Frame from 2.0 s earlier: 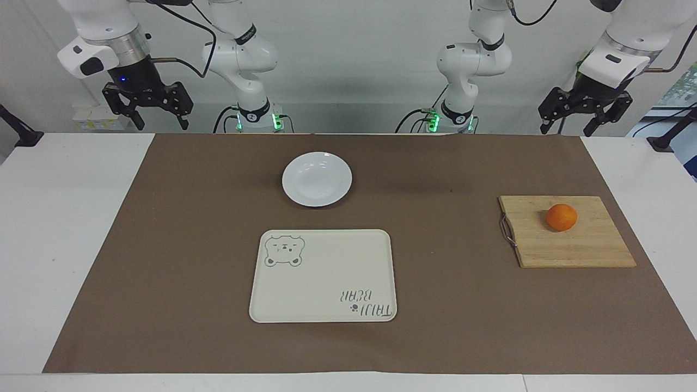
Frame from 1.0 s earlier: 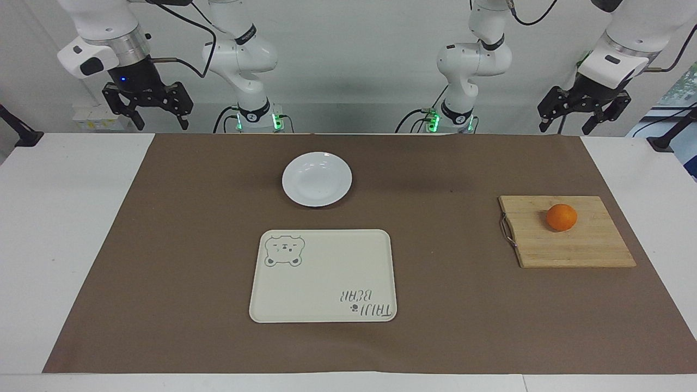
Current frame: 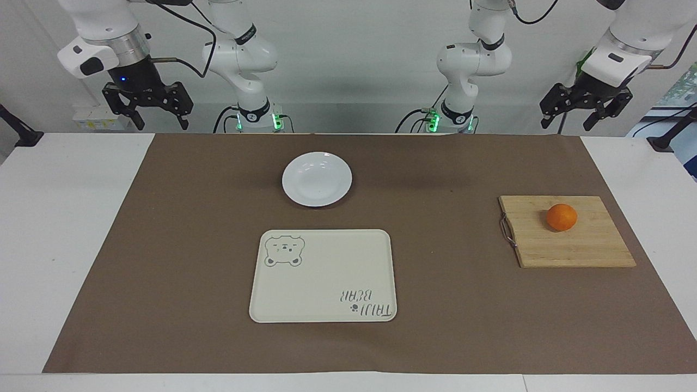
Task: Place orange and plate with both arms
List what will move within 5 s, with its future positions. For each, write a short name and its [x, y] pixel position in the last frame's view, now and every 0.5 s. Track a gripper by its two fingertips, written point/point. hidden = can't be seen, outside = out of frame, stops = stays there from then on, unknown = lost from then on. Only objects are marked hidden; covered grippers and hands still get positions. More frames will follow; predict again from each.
robot's left gripper: [547, 125]/[586, 127] [547, 125]/[587, 126] [549, 124]/[588, 125] [549, 124]/[588, 125] [555, 124]/[594, 125] [555, 125]/[595, 125] [559, 130]/[598, 131] [573, 146]/[611, 146] [567, 179]/[601, 180] [557, 210]/[588, 211] [546, 220]/[575, 222]

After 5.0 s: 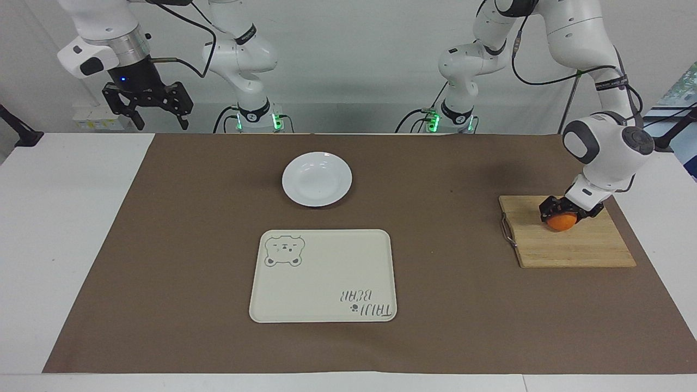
orange: [562, 217] [563, 217] [562, 212] [508, 207] [424, 194] [345, 181] [320, 173] stops
robot's left gripper: [546, 220]/[575, 222] [551, 222]/[575, 223] [546, 214]/[574, 218] [491, 209]/[519, 213] [408, 196]/[434, 201] [332, 182]/[356, 188] [307, 175]/[328, 182] [303, 176]/[329, 184] [317, 170]/[345, 176] [370, 181]/[402, 186] [471, 174]/[509, 180]

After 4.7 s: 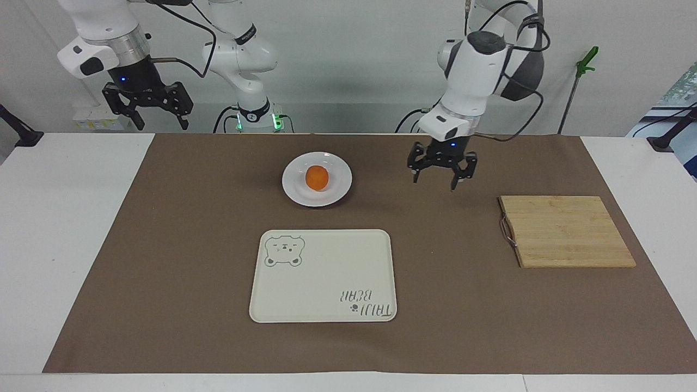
orange: [317, 177] [317, 177] [317, 177] [317, 177] [317, 177] [317, 177] [317, 177] [318, 177] [323, 182] [333, 179] [335, 173]
robot's left gripper: [418, 182]/[453, 187] [511, 166]/[551, 172] [543, 157]/[585, 162] [549, 151]/[591, 156] [550, 152]/[593, 157] [548, 151]/[590, 157] [548, 151]/[590, 157] [548, 151]/[590, 156] [544, 150]/[585, 155] [533, 149]/[574, 152] [527, 140]/[567, 143]
robot's right gripper: [143, 127]/[184, 127] [156, 131]/[196, 129] [205, 159]/[237, 153] [249, 179]/[275, 172] [269, 190]/[291, 181] [278, 192]/[295, 183] [283, 186]/[299, 178] [286, 182]/[300, 175] [295, 179]/[297, 178] stops

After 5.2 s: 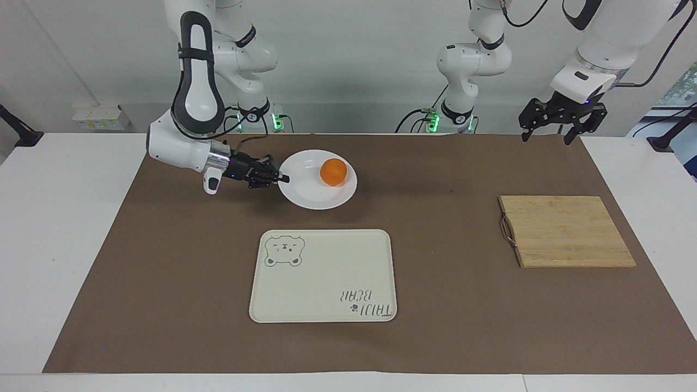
orange: [333, 172] [337, 203] [353, 246] [353, 275] [356, 271] [349, 267] stops
white plate: [317, 180] [319, 210] [332, 250] [334, 269] [335, 272] [332, 273] stops
robot's right gripper: [287, 182]/[288, 181] [284, 207]/[285, 206] [299, 245]/[300, 245] [302, 263]/[303, 263] [304, 265]/[305, 265] [297, 269]/[299, 268] [278, 274]/[296, 266] [237, 260]/[266, 254] [199, 219]/[233, 216] [161, 162]/[198, 162] [150, 126]/[188, 127]

